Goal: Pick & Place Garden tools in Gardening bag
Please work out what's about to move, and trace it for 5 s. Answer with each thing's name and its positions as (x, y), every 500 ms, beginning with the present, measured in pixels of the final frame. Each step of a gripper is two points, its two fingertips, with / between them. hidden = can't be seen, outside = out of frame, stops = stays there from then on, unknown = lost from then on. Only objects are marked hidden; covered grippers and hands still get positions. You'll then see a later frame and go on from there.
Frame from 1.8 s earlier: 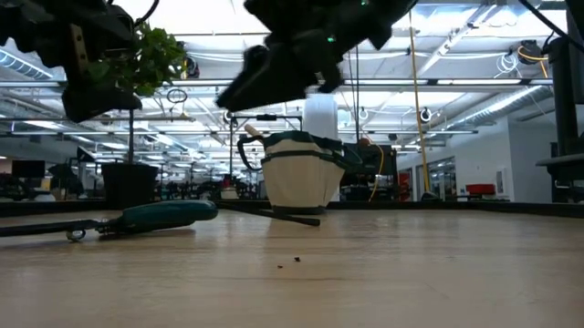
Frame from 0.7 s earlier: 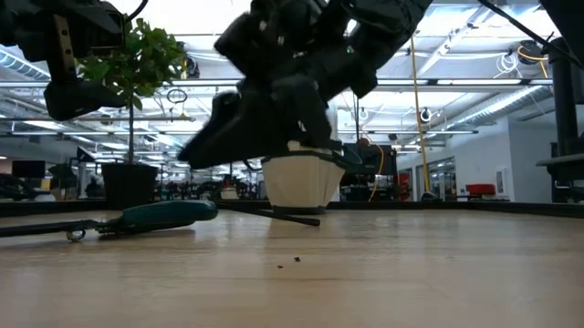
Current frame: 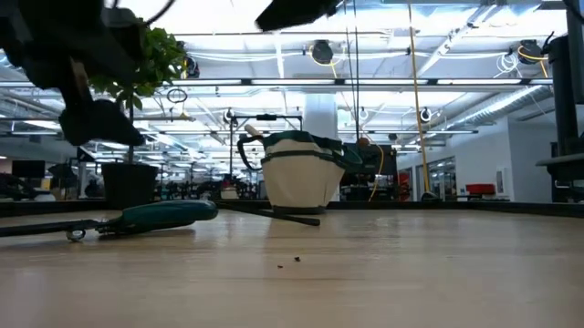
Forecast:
green-handled pruning shears: (111, 220) (111, 220) (111, 220) (111, 220) (116, 220) (92, 220) (63, 219) (56, 217) (53, 216) (46, 216) (42, 215)
robot's left gripper: (146, 138)/(137, 76) (137, 196)/(168, 178) (134, 225)/(171, 215) (127, 228)/(165, 219) (112, 237)/(150, 234) (108, 237)/(129, 237) (116, 237)/(120, 237) (126, 225)/(134, 225) (98, 219)/(116, 219) (61, 212)/(73, 213) (41, 236)/(52, 235)
robot's right gripper: (254, 31)/(257, 34) outside outside/(311, 1) stops

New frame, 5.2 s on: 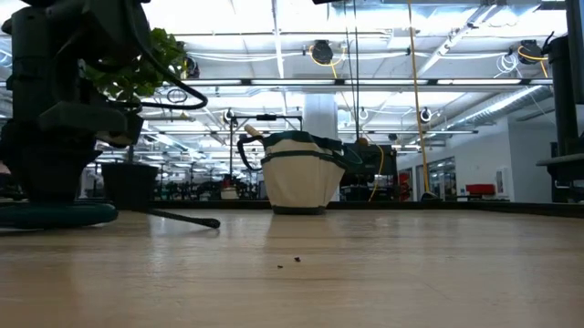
green-handled pruning shears: (41, 215) (137, 156) (234, 82) (272, 50) (272, 52) (271, 60) (269, 66) (275, 72) (282, 75) (296, 76) (294, 98)
robot's left gripper: (45, 235)/(49, 235) (153, 171)/(157, 167) (261, 70)/(264, 64) (265, 43)/(267, 38) (263, 44)/(266, 40) (262, 51)/(265, 47) (261, 56)/(264, 52) (262, 57)/(265, 53) (263, 63)/(274, 43) (268, 74)/(280, 48) (255, 107)/(268, 81)
robot's right gripper: outside/(312, 2) outside/(311, 1) outside/(314, 5) (280, 0)/(294, 18) (270, 12)/(286, 27) (252, 31)/(267, 48) (255, 34)/(266, 45) (259, 37)/(263, 42) (264, 41)/(269, 44) (289, 41)/(294, 43) (285, 64)/(288, 66)

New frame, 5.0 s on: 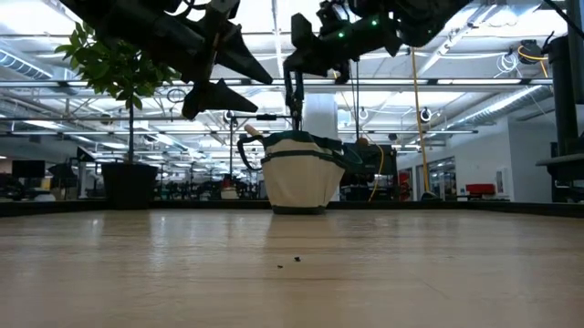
green-handled pruning shears: (294, 98) (298, 99) (305, 98) (316, 102) (322, 104) (319, 112) (315, 127) (314, 152) (315, 165) stops
robot's left gripper: (255, 107)/(268, 81) (257, 104)/(270, 77) (257, 105)/(270, 79) (256, 109)/(269, 84) (257, 109)/(269, 84) (257, 110)/(269, 85) (257, 110)/(269, 85) (257, 110)/(269, 85) (254, 115)/(266, 91) (270, 71)/(271, 35) (228, 28)/outside
robot's right gripper: (285, 64)/(288, 66) (292, 68)/(295, 70) (293, 68)/(297, 69) (308, 63)/(311, 64) (312, 73)/(316, 74) (306, 87)/(310, 88) (304, 101)/(308, 101) (304, 100)/(312, 101) (318, 71)/(324, 73) (344, 41)/(344, 41) (384, 41)/(384, 41)

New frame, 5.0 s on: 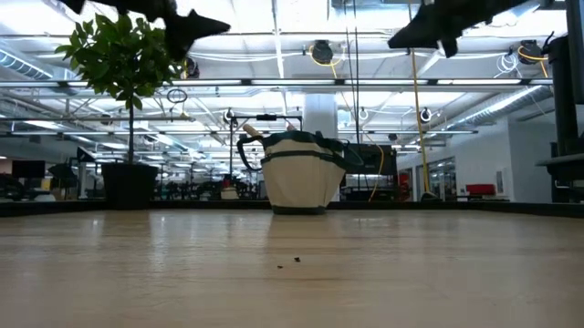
robot's left gripper: (228, 28)/outside (180, 21)/outside (142, 58)/(123, 23) (137, 92)/(119, 62) stops
robot's right gripper: (384, 41)/(384, 41) (413, 35)/(413, 35) (427, 56)/(427, 56) (435, 81)/(435, 81) (442, 106)/(442, 106) (443, 116)/(443, 116) stops

